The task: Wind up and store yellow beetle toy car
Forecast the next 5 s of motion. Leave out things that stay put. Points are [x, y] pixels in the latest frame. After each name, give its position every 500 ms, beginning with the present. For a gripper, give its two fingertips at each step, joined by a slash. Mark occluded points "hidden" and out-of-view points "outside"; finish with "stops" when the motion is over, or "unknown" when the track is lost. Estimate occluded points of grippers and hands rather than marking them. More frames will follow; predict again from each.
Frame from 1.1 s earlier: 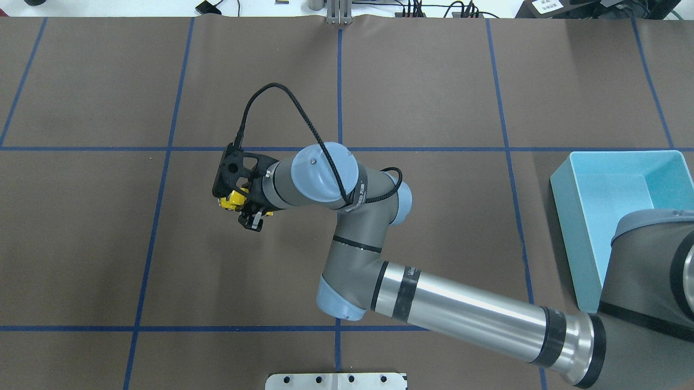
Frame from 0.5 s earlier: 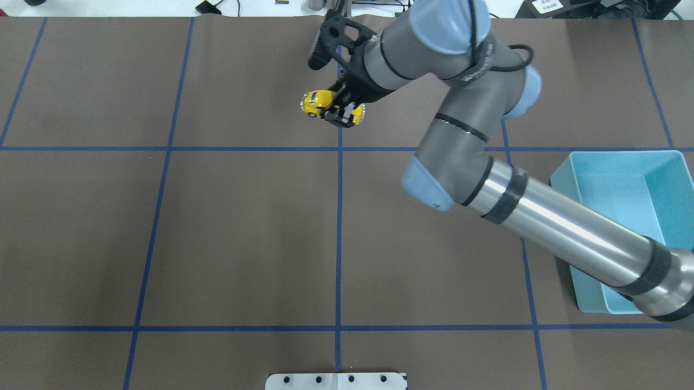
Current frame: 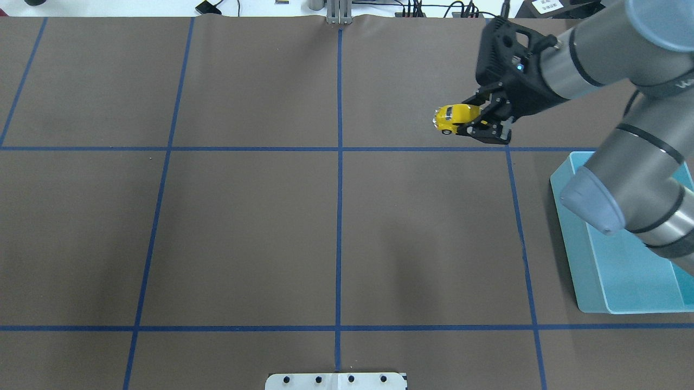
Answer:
yellow beetle toy car: [468, 119] [564, 157] [636, 193] [655, 213] [653, 215] [636, 218] [619, 221] [617, 222] stops
robot's right gripper: [462, 136]/[465, 115] [571, 173]/[568, 152] [635, 214]/[629, 192] [650, 230]/[644, 209] [648, 232]/[642, 212] [629, 234]/[623, 215] [614, 241]/[608, 222] [628, 255]/[614, 216] [655, 230]/[648, 186] outside outside

